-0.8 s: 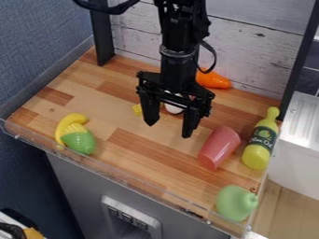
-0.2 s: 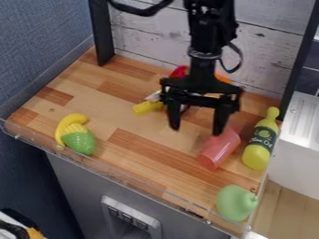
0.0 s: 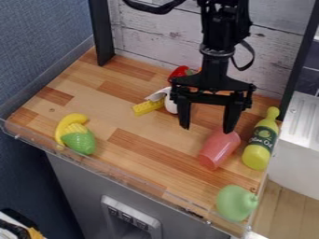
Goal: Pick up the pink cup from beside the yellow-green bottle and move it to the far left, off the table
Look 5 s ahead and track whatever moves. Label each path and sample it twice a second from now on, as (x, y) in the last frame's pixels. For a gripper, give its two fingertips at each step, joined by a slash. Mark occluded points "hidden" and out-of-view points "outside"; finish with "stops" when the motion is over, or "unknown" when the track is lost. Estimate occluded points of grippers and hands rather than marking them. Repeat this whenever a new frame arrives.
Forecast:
pink cup: (219, 148) (219, 148) (219, 148) (219, 148) (223, 144) (223, 134) (230, 97) (224, 74) (208, 58) (192, 43) (149, 34)
yellow-green olive oil bottle: (261, 140) (261, 140) (261, 140) (263, 137) (265, 133) (263, 132) (261, 133) stops
black robot gripper: (185, 128)/(227, 133) (196, 134)/(237, 143) (201, 144)/(240, 155) (198, 157)/(235, 165) (205, 155)/(238, 161) (204, 141)/(237, 153) (209, 105)/(245, 119) (204, 81)/(239, 95) (190, 66)/(223, 79) (176, 50)/(207, 63) (135, 41)/(164, 52)

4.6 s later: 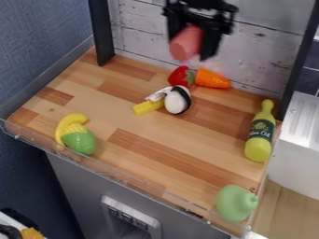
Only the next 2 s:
pink cup: (188, 40) (139, 33) (89, 26) (74, 36) (81, 51)
black robot gripper: (173, 47)/(204, 59) (125, 40)/(154, 50) (77, 33)/(104, 40) (63, 42)/(87, 50) (71, 57)/(94, 65)

